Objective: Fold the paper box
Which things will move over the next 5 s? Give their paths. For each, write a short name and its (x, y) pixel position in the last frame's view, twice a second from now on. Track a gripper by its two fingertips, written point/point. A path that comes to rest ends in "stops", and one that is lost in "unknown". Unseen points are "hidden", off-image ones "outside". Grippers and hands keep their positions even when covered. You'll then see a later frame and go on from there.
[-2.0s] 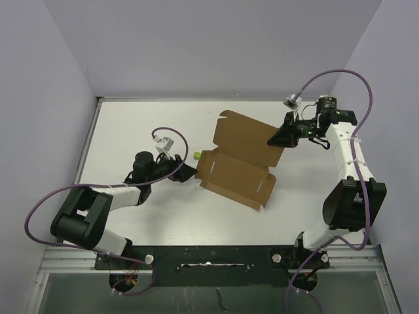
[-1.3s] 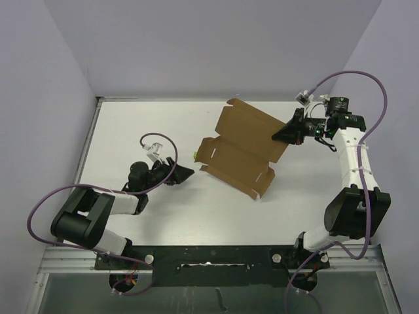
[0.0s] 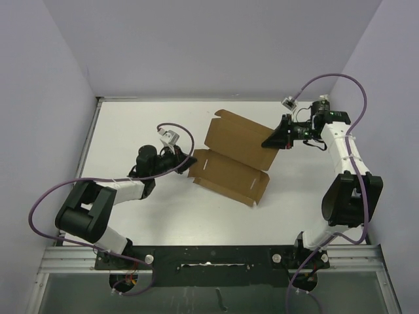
brown cardboard box: (234, 158) (232, 164) (232, 166) (236, 156) (238, 157) (237, 159) (237, 159) (237, 163) (237, 167) (239, 163) (240, 158)
robot's left gripper: (196, 159)/(197, 159) (196, 164)/(197, 164) (196, 165)/(196, 166) (203, 160)/(204, 161) (205, 161)/(206, 162) (202, 169)/(203, 169) (201, 171)/(202, 172) (187, 163)/(192, 168) (181, 169)/(186, 171) (185, 167)/(191, 171) (184, 163)/(189, 167)
robot's right gripper: (261, 145)/(261, 144) (255, 152)/(255, 151) (255, 154)/(255, 153) (256, 143)/(256, 142) (256, 152)/(256, 151) (258, 153)/(258, 152) (258, 150)/(259, 150) (261, 151)/(261, 150) (262, 152)/(262, 151) (265, 144)/(265, 143) (263, 152)/(263, 151)

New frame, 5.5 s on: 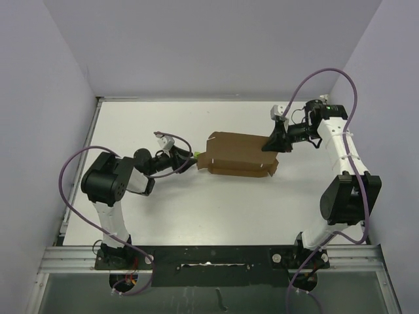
brown cardboard box: (241, 154) (243, 152) (243, 151) (243, 151) (244, 150) (245, 150) (244, 150) (243, 145) stops
robot's left gripper: (193, 154)/(197, 159) (189, 153)/(192, 158) (196, 153)/(198, 154) (205, 154)/(206, 157) (208, 155)/(210, 161) (213, 153)/(217, 161) (212, 151)/(218, 160) (210, 148)/(217, 157) (208, 151)/(216, 160) (190, 150)/(198, 160) (178, 151)/(188, 158)
robot's right gripper: (262, 149)/(262, 148) (264, 145)/(264, 144) (264, 146)/(264, 145) (264, 145)/(264, 144) (264, 145)/(264, 144) (264, 145)/(264, 144) (263, 146)/(263, 145) (262, 146)/(262, 145) (263, 139)/(263, 139) (267, 135)/(267, 134) (266, 136)/(266, 135)

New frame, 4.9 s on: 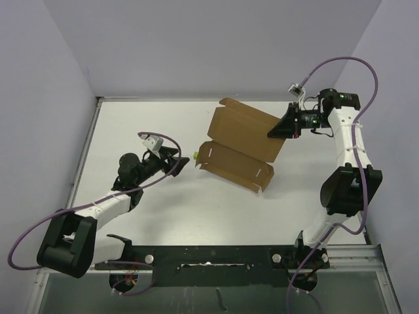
brown cardboard box: (241, 145) (241, 159) (240, 171) (239, 168) (238, 165) (238, 161) (238, 172) (238, 175) (237, 171) (237, 167) (236, 162)
robot's left gripper: (178, 150)/(189, 158) (179, 160)/(187, 166) (187, 163)/(193, 170) (189, 165)/(195, 172) (191, 164)/(197, 171) (192, 162)/(197, 170) (193, 162)/(198, 169) (192, 165)/(197, 172) (193, 161)/(201, 172) (195, 167)/(199, 170) (198, 166)/(199, 166)
robot's right gripper: (267, 135)/(267, 134) (261, 148)/(261, 147) (262, 151)/(262, 150) (262, 150)/(262, 149) (261, 150)/(261, 149) (261, 148)/(262, 146) (260, 155)/(260, 153) (260, 157)/(260, 156) (261, 151)/(261, 150) (261, 151)/(261, 150) (257, 153)/(257, 152)

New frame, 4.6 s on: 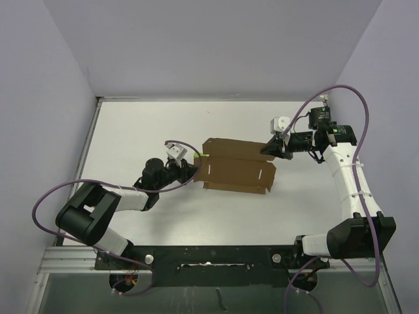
brown cardboard box: (236, 166) (236, 161) (238, 155) (238, 156) stops
robot's left gripper: (197, 167)/(198, 168) (198, 165)/(199, 166) (199, 163)/(200, 164) (199, 165)/(200, 166) (194, 166)/(199, 170) (173, 157)/(180, 161) (188, 161)/(192, 166) (199, 163)/(201, 170) (203, 163)/(206, 174) (206, 163)/(210, 170) (208, 161)/(209, 163)

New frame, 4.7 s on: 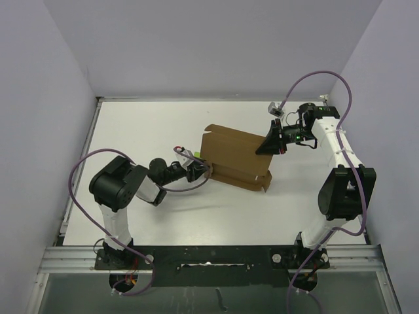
brown cardboard box: (236, 158) (236, 157) (233, 160) (230, 168) (228, 175) (226, 178) (225, 178) (225, 177) (229, 177) (231, 179) (232, 181)
robot's left gripper: (207, 161)/(210, 166) (208, 160)/(209, 161) (204, 158)/(205, 159) (198, 172)/(199, 172) (196, 179)/(197, 179) (195, 180)/(197, 180) (194, 181)/(197, 183) (189, 178)/(201, 185) (181, 152)/(194, 155) (200, 148)/(204, 154) (210, 159)/(210, 160)
robot's right gripper: (255, 152)/(255, 151) (255, 151)/(255, 150) (256, 140)/(257, 139) (254, 153)/(255, 153) (251, 158)/(252, 158) (250, 159)/(251, 158) (249, 160)/(250, 160) (249, 159)/(250, 159) (249, 159)/(250, 159) (250, 160)/(250, 160) (249, 163)/(250, 162)

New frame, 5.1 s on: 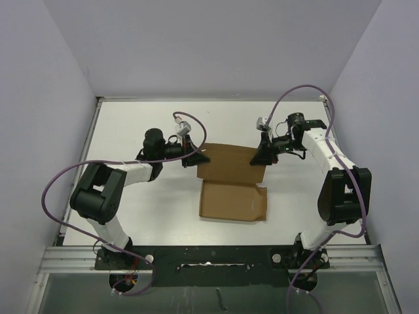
brown cardboard box: (232, 182) (233, 184) (233, 174) (233, 171) (233, 170) (232, 164) (232, 165) (231, 168) stops
robot's left gripper: (210, 158)/(210, 159) (207, 167)/(207, 168) (204, 162)/(204, 163) (204, 161)/(204, 162) (204, 161)/(204, 162) (206, 155)/(206, 156) (207, 152)/(207, 153) (205, 155)/(206, 156) stops
robot's right gripper: (249, 163)/(250, 161) (267, 163)/(273, 148) (262, 172)/(269, 166) (262, 173)/(267, 169) (265, 171)/(265, 171) (262, 166)/(263, 166) (261, 170)/(264, 167) (272, 158)/(274, 157) (265, 170)/(266, 170) (256, 174)/(257, 172) (253, 175)/(255, 173)

